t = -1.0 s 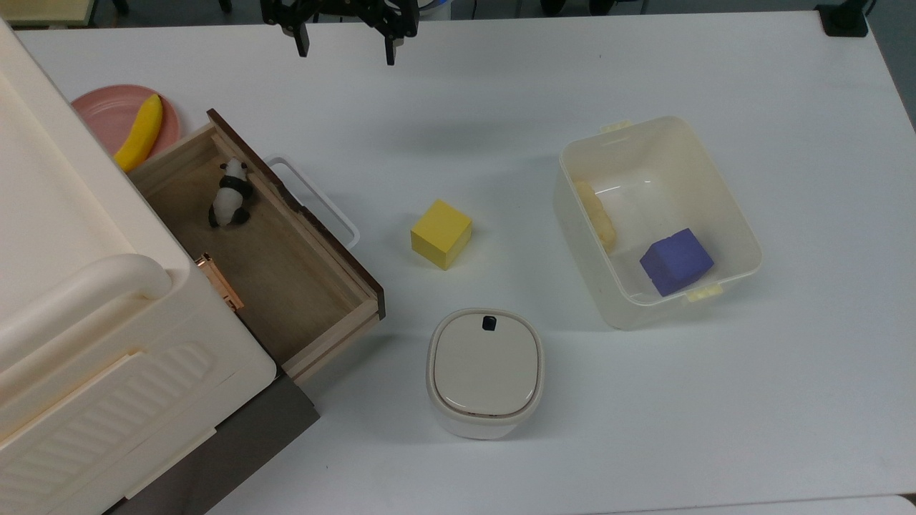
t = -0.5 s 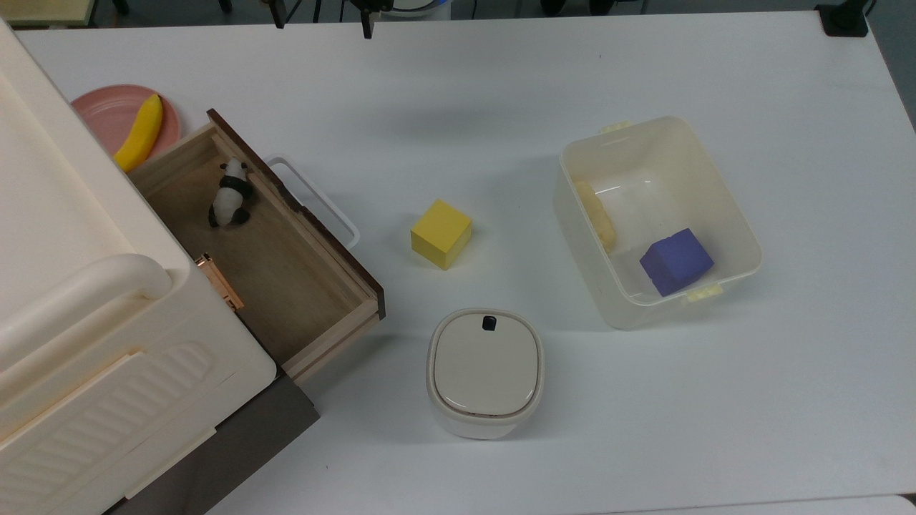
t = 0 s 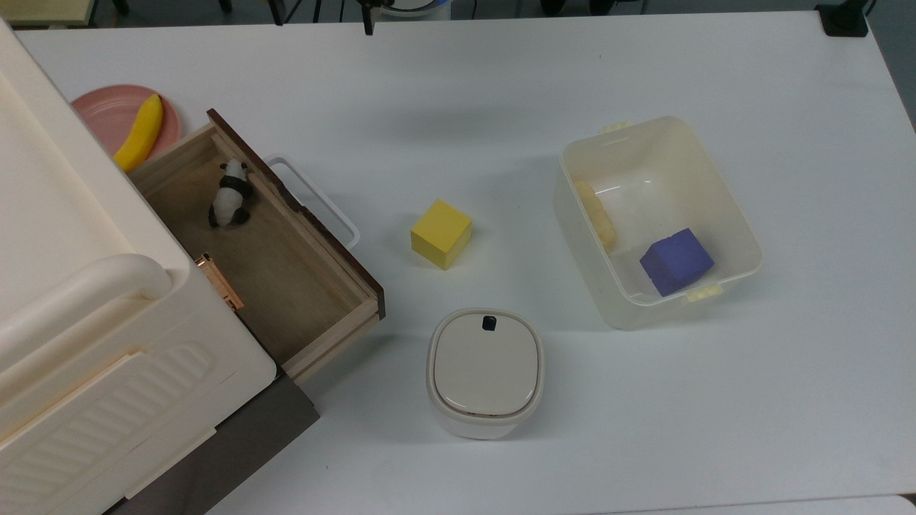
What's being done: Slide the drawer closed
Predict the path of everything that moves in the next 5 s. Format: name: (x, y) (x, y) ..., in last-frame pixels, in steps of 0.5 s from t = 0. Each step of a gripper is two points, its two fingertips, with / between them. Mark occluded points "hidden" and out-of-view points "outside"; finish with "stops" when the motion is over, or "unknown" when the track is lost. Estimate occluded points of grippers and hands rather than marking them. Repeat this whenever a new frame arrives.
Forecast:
wooden drawer with white handle: (249, 249) (249, 249) (249, 249) (247, 250) (244, 252) (219, 268) (197, 283) (189, 289) (184, 294) stops
small panda toy: (230, 195) (230, 195) (230, 195) (229, 196) (225, 198) (202, 211) (178, 225) (169, 230) (163, 234) stops
gripper: (285, 19)/(366, 28) (326, 50)/(353, 50) (380, 81)/(381, 81) (374, 162)/(375, 163) (327, 189)/(328, 190) (296, 198)/(296, 199) (258, 209)/(259, 209) (233, 215)/(234, 216) (226, 217)/(226, 217) (210, 215)/(210, 215) (259, 226)/(260, 227)

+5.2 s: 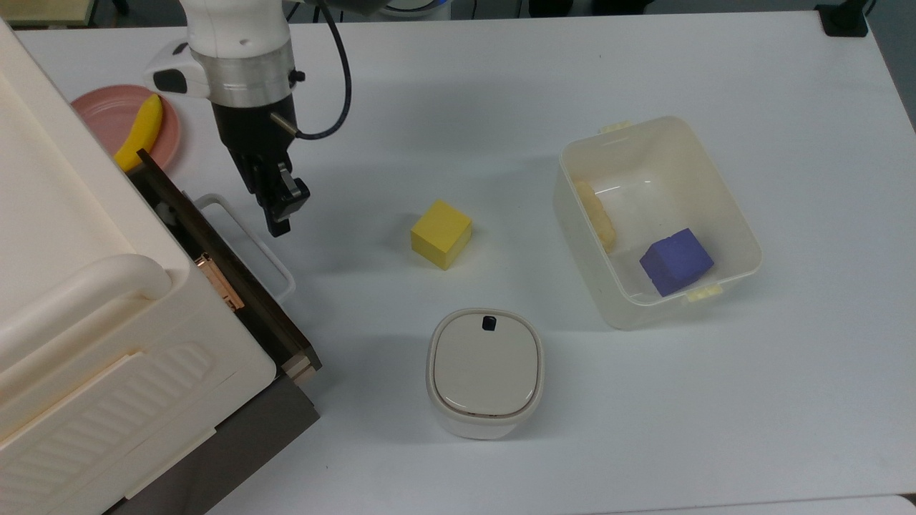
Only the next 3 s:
wooden drawer with white handle: (180, 296) (176, 299) (161, 310) (149, 319) stops
gripper: (278, 231)/(279, 231) (282, 247)/(282, 247) (228, 241)/(229, 241) (230, 241)/(230, 242) (336, 211)/(349, 218) (319, 90)/(394, 95) (270, 48)/(352, 48)

